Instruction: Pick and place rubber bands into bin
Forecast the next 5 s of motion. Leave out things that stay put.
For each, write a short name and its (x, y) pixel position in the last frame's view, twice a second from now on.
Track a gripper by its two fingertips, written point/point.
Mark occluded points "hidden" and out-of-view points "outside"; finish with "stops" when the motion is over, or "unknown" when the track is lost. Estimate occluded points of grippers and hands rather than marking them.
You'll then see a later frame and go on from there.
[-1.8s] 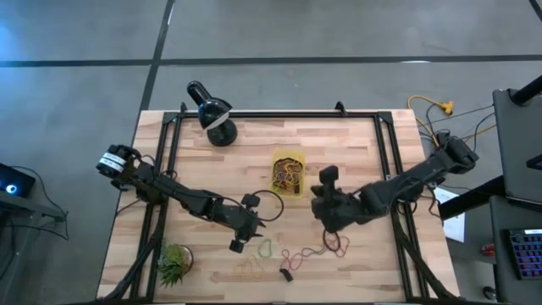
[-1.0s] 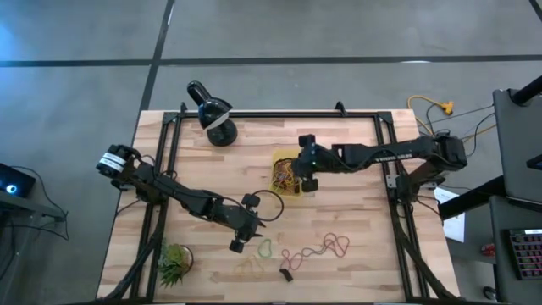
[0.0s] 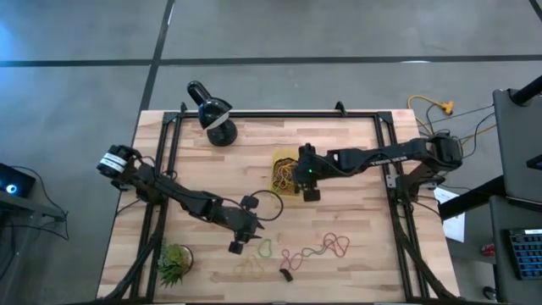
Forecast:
green rubber band: (265, 248) (265, 248) (265, 248) (265, 248) (263, 242) hidden hidden (284, 163) stops
robot's left gripper: (264, 229)/(261, 237) (266, 235)/(266, 242) (265, 237)/(265, 244) (263, 239)/(263, 239) (266, 228)/(266, 228) (272, 204)/(272, 204) (282, 176)/(282, 176) (285, 156)/(285, 156) (285, 156)/(285, 158) (282, 167)/(283, 173) (281, 189)/(281, 195)
robot's right gripper: (295, 180)/(295, 173) (305, 207)/(304, 200) (309, 213)/(309, 209) (311, 216)/(311, 212) (311, 215)/(311, 212) (320, 214)/(320, 211) (323, 211)/(323, 208) (322, 208)/(322, 205) (321, 208)/(322, 206) (323, 213)/(323, 210) (319, 248)/(318, 245)

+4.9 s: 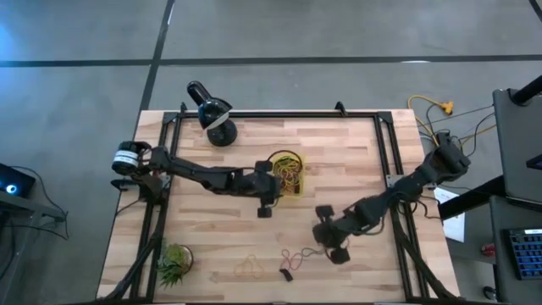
green rubber band: (286, 164) (287, 164) (289, 167) (292, 172) (292, 172) (292, 173) hidden hidden hidden hidden (292, 173)
gray rubber band: (315, 250) (315, 250) (315, 250) (314, 249) (312, 248) (310, 247) hidden hidden hidden hidden (291, 179)
robot's left gripper: (282, 187)/(282, 193) (275, 193)/(275, 199) (269, 199)/(270, 205) (272, 191)/(272, 197) (265, 206)/(265, 212) (257, 210)/(257, 217) (248, 215)/(249, 221) (246, 219)/(246, 225) (244, 223)/(245, 229) (244, 225)/(245, 231) (249, 249)/(247, 255)
robot's right gripper: (318, 242)/(318, 239) (320, 252)/(318, 247) (322, 257)/(320, 250) (322, 256)/(321, 250) (321, 252)/(320, 248) (318, 250)/(318, 250) (309, 232)/(309, 232) (295, 198)/(295, 198) (295, 179)/(295, 179) (296, 185)/(295, 179) (300, 210)/(298, 203)

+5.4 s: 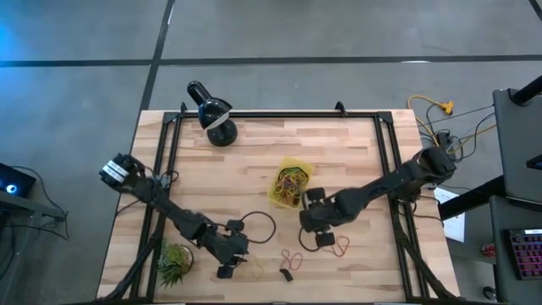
yellow rubber band: (249, 267) (249, 267) (249, 266) (249, 264) (248, 258) (261, 225) (282, 195) (290, 188) stops
robot's left gripper: (247, 255)/(246, 261) (246, 259)/(245, 265) (246, 257)/(246, 263) (245, 256)/(245, 256) (252, 241)/(252, 241) (267, 207)/(267, 207) (285, 181)/(285, 181) (288, 178)/(288, 178) (288, 178)/(290, 185) (286, 182)/(286, 190) (285, 187)/(285, 195)
robot's right gripper: (310, 223)/(309, 217) (318, 222)/(318, 217) stops

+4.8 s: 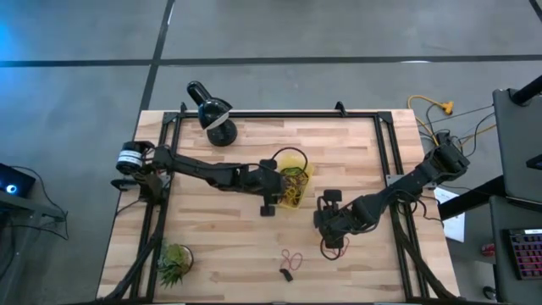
red rubber band: (335, 247) (335, 247) (335, 247) (335, 247) (335, 247) (335, 247) (332, 245) (326, 225) (317, 202) (305, 189) (294, 180)
robot's left gripper: (285, 187)/(285, 194) (279, 196)/(279, 204) (269, 216)/(267, 224) (267, 215)/(266, 224) (267, 215)/(266, 224) (267, 215)/(266, 224) (267, 216)/(266, 224) (267, 216)/(266, 224) (267, 216)/(266, 224) (258, 213)/(257, 221) (242, 208)/(242, 216)
robot's right gripper: (320, 220)/(320, 217) (325, 231)/(324, 228) (338, 252)/(337, 249) (339, 256)/(338, 251) (340, 259)/(339, 252) (339, 253)/(339, 249) (336, 247)/(336, 246) (331, 220)/(331, 220) (317, 198)/(318, 198) (314, 179)/(314, 179) (299, 176)/(299, 176)

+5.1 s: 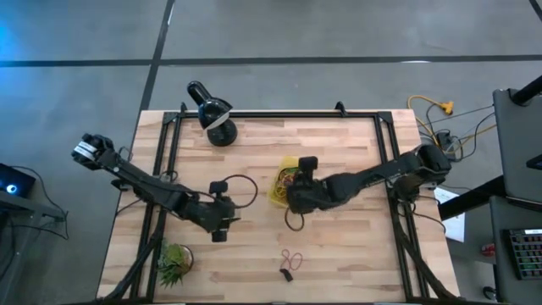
robot's left gripper: (240, 208)/(240, 216) (238, 209)/(238, 218) (240, 210)/(240, 218) (250, 215)/(249, 224) (270, 247)/(266, 255) (281, 262)/(276, 270) (283, 265)/(278, 272) (285, 268)/(280, 275) stops
robot's right gripper: (295, 176)/(295, 176) (295, 176)/(295, 176) (298, 189)/(297, 185) (295, 187)/(295, 180) (306, 220)/(304, 214) (319, 233)/(318, 228) stops

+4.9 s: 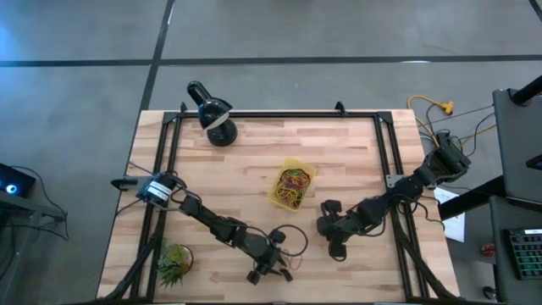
small black piece: (286, 274) (286, 275) (296, 253) (305, 218) (300, 201) (289, 198) (280, 196) stops
robot's left gripper: (286, 268)/(282, 276) (284, 271)/(283, 273) (290, 262)/(290, 262) (301, 209)/(301, 209) (294, 184)/(294, 184) (292, 179)/(293, 184) (285, 187)/(286, 195) (268, 213)/(268, 221) (265, 221)/(264, 230) stops
robot's right gripper: (320, 234)/(320, 230) (320, 234)/(320, 230) (320, 234)/(320, 230) (321, 233)/(321, 230) (322, 232)/(322, 229) (322, 232)/(321, 229) (313, 238)/(312, 234) (299, 253)/(297, 250) (289, 261)/(288, 257) stops

